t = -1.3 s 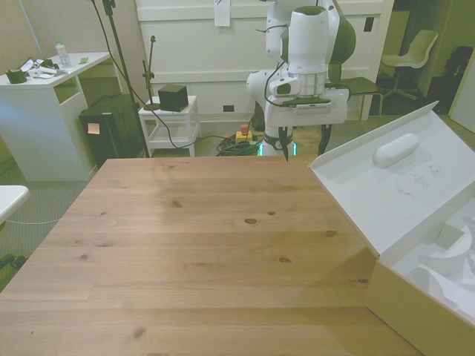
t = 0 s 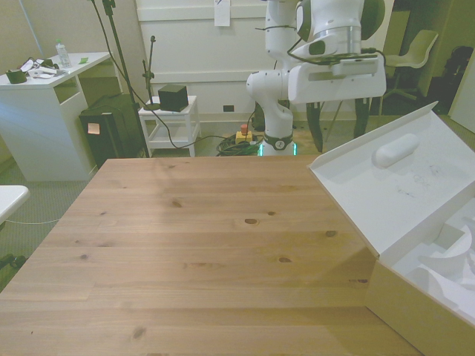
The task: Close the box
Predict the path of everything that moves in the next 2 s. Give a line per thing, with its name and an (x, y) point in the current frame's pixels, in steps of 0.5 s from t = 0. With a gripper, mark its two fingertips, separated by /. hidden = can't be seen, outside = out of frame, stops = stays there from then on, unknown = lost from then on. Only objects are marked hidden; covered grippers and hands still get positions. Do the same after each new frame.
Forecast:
cardboard box with hinged lid: (420, 231) (430, 238) (438, 253) (440, 274) (439, 282)
gripper: (320, 149)/(355, 144) (374, 130)/(412, 126) (409, 124)/(451, 121) (451, 167)/outside (430, 131)/(467, 125)

